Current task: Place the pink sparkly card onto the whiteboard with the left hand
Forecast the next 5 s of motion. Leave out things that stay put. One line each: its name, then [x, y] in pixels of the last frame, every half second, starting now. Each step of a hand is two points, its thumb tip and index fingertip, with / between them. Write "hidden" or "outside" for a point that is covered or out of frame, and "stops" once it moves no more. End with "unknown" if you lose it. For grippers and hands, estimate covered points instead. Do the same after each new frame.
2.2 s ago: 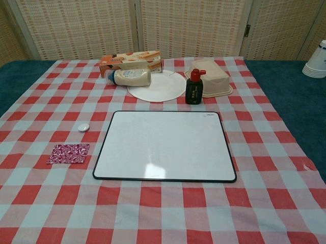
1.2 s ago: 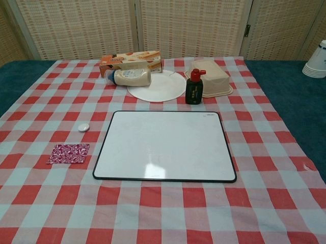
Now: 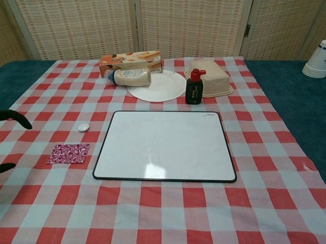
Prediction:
pink sparkly card: [69, 154] [69, 154] [69, 154] [69, 154] [69, 154] [69, 154] [69, 154] [68, 154] [69, 148] [90, 142] [127, 135]
left robot hand: [15, 165]/[31, 128] [41, 164]/[54, 133] [54, 163]/[66, 134] [57, 164]/[69, 135] [58, 165]/[69, 137] [58, 165]/[68, 140] [58, 165]/[66, 143] [57, 164]/[64, 143] [57, 158]/[65, 137] [77, 151]/[85, 131] [115, 144]/[121, 124]

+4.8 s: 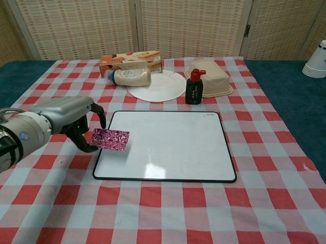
pink sparkly card: [110, 139] [154, 130] [168, 132] [170, 130] [170, 140] stops
left robot hand: [97, 148]/[104, 128] [143, 138]/[148, 118] [156, 140]/[161, 120] [159, 138]/[164, 118] [146, 133]/[151, 109] [106, 123]/[113, 104] [83, 126]/[89, 108] [80, 126]/[86, 109] [77, 126]/[82, 109] [76, 128]/[82, 113] [81, 131]/[86, 117]

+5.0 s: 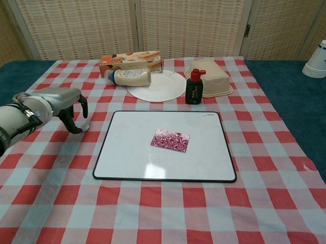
round white magnet: [84, 127] [84, 127] [84, 127] [84, 126] [86, 121] [130, 125] [164, 128] [177, 134] [174, 136] [173, 139] [173, 139]
left robot hand: [81, 131]/[86, 117] [80, 131]/[84, 119] [82, 134]/[86, 123] [81, 130]/[83, 122] [84, 126]/[86, 117] [128, 131]/[130, 120] [162, 134]/[164, 123] [174, 140]/[177, 129] [171, 140]/[173, 127] [151, 132]/[157, 106] [68, 116]/[81, 72]

